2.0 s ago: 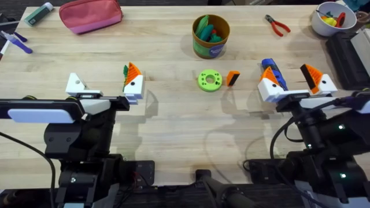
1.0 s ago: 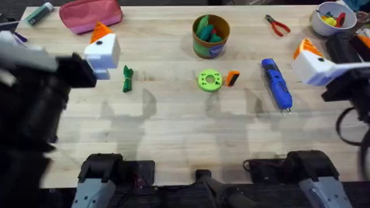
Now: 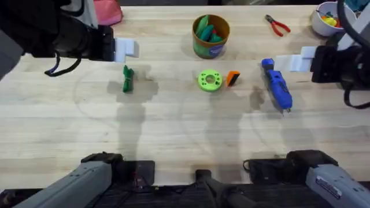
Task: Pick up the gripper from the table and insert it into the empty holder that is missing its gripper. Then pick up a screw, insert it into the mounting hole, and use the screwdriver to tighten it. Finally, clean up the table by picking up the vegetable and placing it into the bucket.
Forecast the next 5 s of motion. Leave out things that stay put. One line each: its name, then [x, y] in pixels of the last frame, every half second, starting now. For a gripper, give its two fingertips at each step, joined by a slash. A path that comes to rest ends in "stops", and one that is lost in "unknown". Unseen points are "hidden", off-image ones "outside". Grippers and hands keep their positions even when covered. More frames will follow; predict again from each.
left gripper: [62, 51]/[131, 53] [86, 67]/[136, 71] [102, 75]/[141, 82] [106, 76]/[136, 82] [116, 76]/[124, 81] [106, 50]/[116, 57] [101, 39]/[113, 46] [65, 35]/[122, 45] [16, 35]/[115, 38] [6, 39]/[110, 34] [17, 44]/[114, 37]

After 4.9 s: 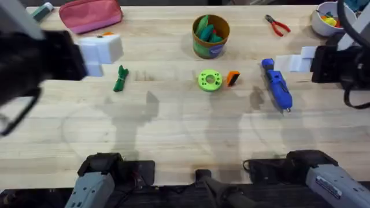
left gripper: [7, 43]/[108, 32] [58, 50]/[139, 58] [109, 58]/[170, 83] [133, 65]/[185, 104] [142, 69]/[189, 112] [148, 77]/[189, 114] [153, 82]/[191, 122] [157, 86]/[192, 129] [158, 87]/[193, 130] [155, 84]/[190, 126] [153, 84]/[190, 125]

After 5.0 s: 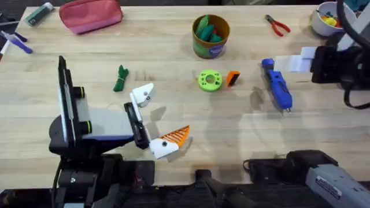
right gripper: [281, 64]/[332, 64] [281, 64]/[332, 64] [281, 64]/[332, 64] [281, 64]/[332, 64] [277, 64]/[327, 64] [256, 69]/[299, 68] [232, 72]/[267, 71] [228, 73]/[262, 72] [225, 75]/[258, 73] [223, 76]/[253, 74] [226, 77]/[247, 76]

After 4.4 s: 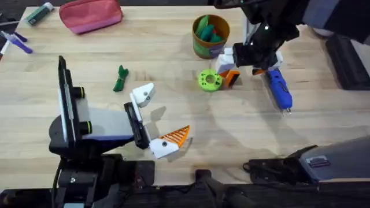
orange gripper finger with black pad: [232, 78] [232, 78] [232, 78] [232, 78] [236, 73] [239, 63] [232, 43] [199, 52] [188, 63] [192, 80] [188, 91]
right gripper: [223, 76]/[254, 74] [225, 77]/[248, 76] [228, 77]/[243, 77] [231, 77]/[238, 79] [234, 72]/[241, 73] [236, 62]/[243, 65] [229, 43]/[235, 48] [198, 53]/[200, 56] [192, 65]/[194, 68] [197, 80]/[200, 86] [196, 88]/[199, 95]

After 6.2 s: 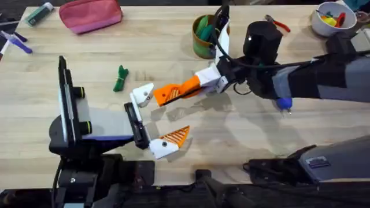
orange gripper finger with black pad: [168, 94] [167, 96] [166, 97] [162, 98] [160, 93] [155, 94] stops
right gripper: [177, 90]/[181, 97] [176, 92]/[179, 99] [175, 92]/[179, 99] [172, 93]/[176, 101] [168, 89]/[172, 97] [164, 89]/[168, 97] [163, 89]/[166, 97] [162, 89]/[166, 97] [161, 90]/[164, 97] stops

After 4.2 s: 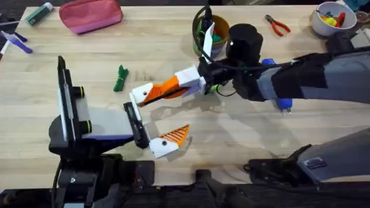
left gripper: [153, 83]/[190, 124] [153, 83]/[189, 124] [161, 87]/[189, 124] [175, 92]/[190, 125] stops
right gripper: [160, 90]/[164, 98] [160, 90]/[164, 98] [159, 86]/[165, 96] [156, 81]/[168, 94] [183, 66]/[200, 80] [209, 73]/[232, 75] [210, 80]/[227, 74] [209, 83]/[221, 76] [211, 86]/[218, 81] [213, 89]/[217, 85] [213, 89]/[216, 87]

